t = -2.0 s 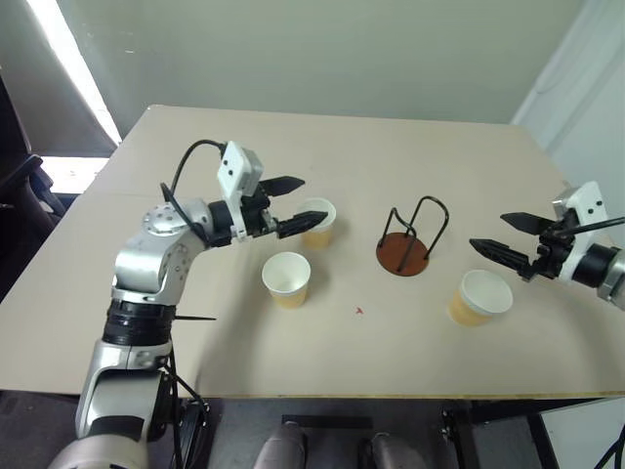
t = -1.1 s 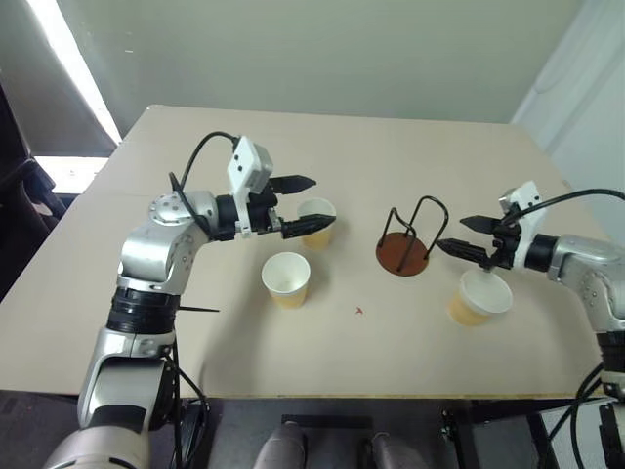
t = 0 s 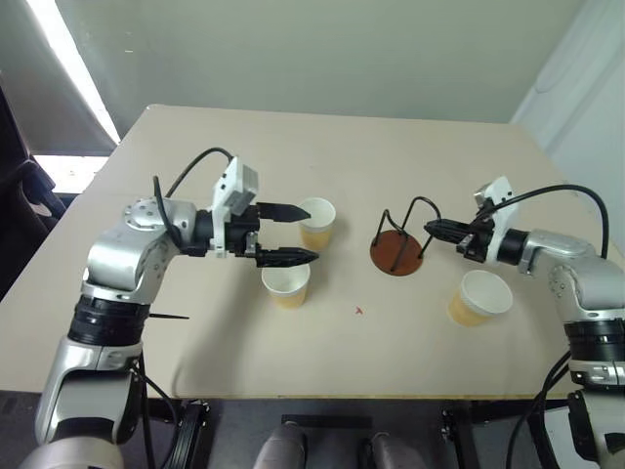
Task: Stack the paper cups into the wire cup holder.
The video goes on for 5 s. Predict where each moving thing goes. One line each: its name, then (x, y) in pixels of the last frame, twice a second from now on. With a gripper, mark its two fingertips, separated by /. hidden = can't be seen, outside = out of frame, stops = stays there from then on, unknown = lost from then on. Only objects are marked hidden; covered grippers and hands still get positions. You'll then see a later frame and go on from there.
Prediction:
wire cup holder with brown base: (402, 238) (379, 271) (361, 301) (365, 305) stops
yellow and white paper cup: (479, 298) (479, 298) (479, 298) (479, 298) (479, 298) (479, 298) (479, 298) (479, 287) (478, 261) (446, 217) (401, 257)
left gripper: (311, 216)/(319, 256) (308, 239)/(306, 285) (308, 261)/(297, 313) (308, 270)/(296, 321) (313, 268)/(302, 319) (320, 264)/(309, 315) (324, 261)/(314, 313) (323, 261)/(313, 312) (319, 261)/(310, 312) (314, 261)/(306, 311) (315, 264)/(305, 312)
right gripper: (427, 224)/(424, 228) (402, 250)/(401, 256) (383, 275)/(382, 282) (387, 277)/(385, 286) (414, 246)/(403, 281) (460, 247)/(446, 291) (485, 282)/(476, 330) (483, 282)/(475, 323) (484, 265)/(472, 289) (449, 234)/(436, 249) (408, 273)/(398, 290)

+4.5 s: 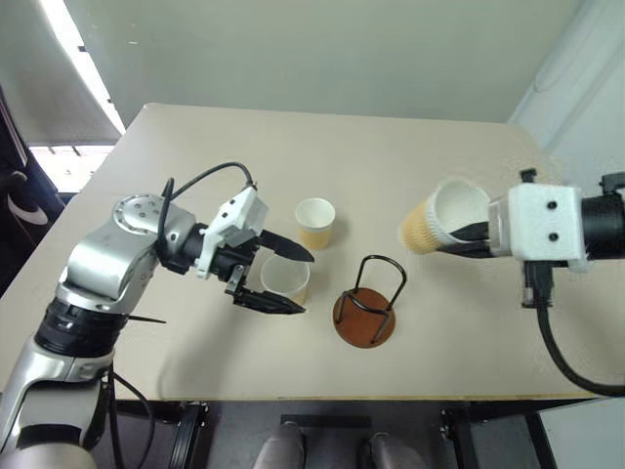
yellow and white paper cup: (446, 217) (401, 257) (397, 273) (370, 297) stops
yellow and white paper cup: (286, 279) (286, 279) (286, 279) (286, 279) (286, 279) (286, 279) (287, 277) (291, 273) (294, 268) (316, 252) (350, 242)
left gripper: (314, 261)/(306, 311) (315, 264)/(305, 312) (316, 268)/(306, 317) (311, 262)/(303, 312) (292, 250)/(282, 303) (292, 267)/(279, 320) (291, 271)/(281, 316) (292, 274)/(289, 306) (293, 276)/(297, 295) (311, 259)/(320, 277) (342, 246)/(349, 267)
right gripper: (449, 234)/(436, 249) (408, 273)/(398, 290) (404, 279)/(399, 301) (382, 254)/(390, 301) (387, 214)/(387, 264) (404, 220)/(406, 266) (410, 222)/(412, 268) (416, 225)/(418, 270) (421, 228)/(423, 272) (436, 235)/(436, 282) (457, 231)/(452, 291)

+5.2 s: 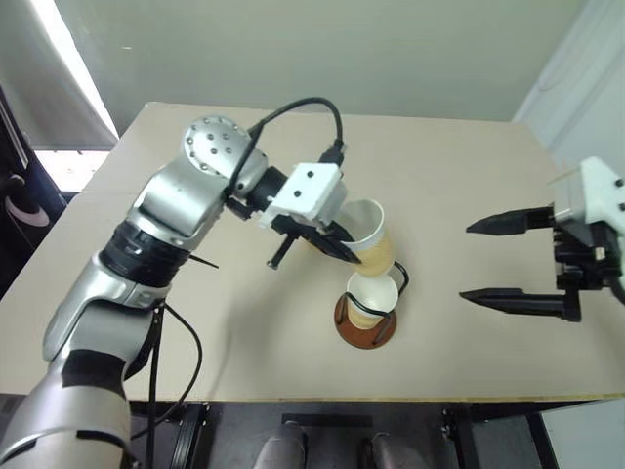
wire cup holder with brown base: (369, 306) (375, 312) (378, 316) (379, 317) (379, 317) (380, 315) (381, 313) stops
yellow and white paper cup: (372, 298) (378, 304) stops
yellow and white paper cup: (363, 237) (376, 250) (392, 237) (390, 244) (387, 257) (387, 273) (387, 288) (385, 297) stops
left gripper: (355, 241)/(361, 263) (365, 255)/(371, 276) (379, 242)/(385, 265) (378, 249)/(383, 272) (375, 263)/(378, 285) (379, 272)/(371, 294) (383, 281)/(365, 302) (393, 242)/(357, 284) (369, 200)/(349, 247) (338, 197)/(328, 237) (334, 204)/(325, 238)
right gripper: (466, 230)/(459, 294) (481, 199)/(469, 273) (484, 188)/(471, 262) (483, 187)/(470, 262) (482, 187)/(470, 263) (482, 187)/(469, 262) (482, 187)/(468, 260) (478, 184)/(463, 257) (457, 189)/(447, 259) (446, 195)/(441, 263) (450, 193)/(445, 261)

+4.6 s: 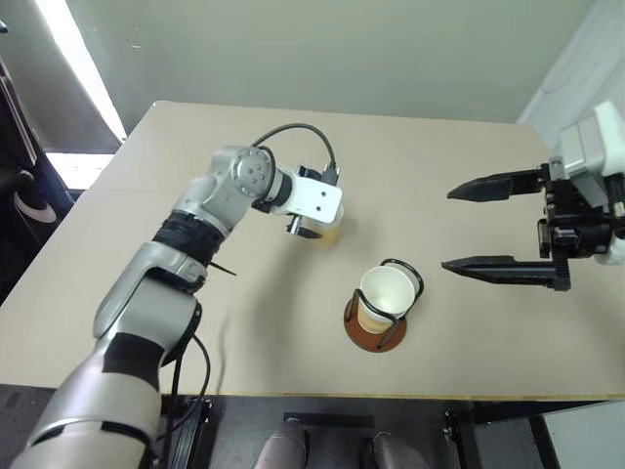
yellow and white paper cup: (324, 220) (324, 220) (336, 212) (349, 208) (377, 219) (389, 236) (396, 254) (398, 268) (393, 280) (391, 287) (391, 287)
left gripper: (332, 198)/(323, 236) (334, 205)/(325, 238) (339, 217)/(339, 232) (348, 218)/(349, 229) (371, 226)/(372, 241) (382, 242)/(382, 258) (388, 259)/(387, 274) (389, 271)/(387, 287) (401, 269)/(378, 298) (410, 234)/(383, 278) (390, 173)/(393, 223)
right gripper: (446, 196)/(441, 264) (451, 192)/(445, 260) (452, 192)/(446, 259) (464, 200)/(458, 261) (485, 218)/(480, 282) (486, 216)/(480, 285) (481, 209)/(474, 281) (479, 204)/(471, 277) (478, 203)/(469, 277) (466, 195)/(453, 261) (455, 170)/(432, 211)

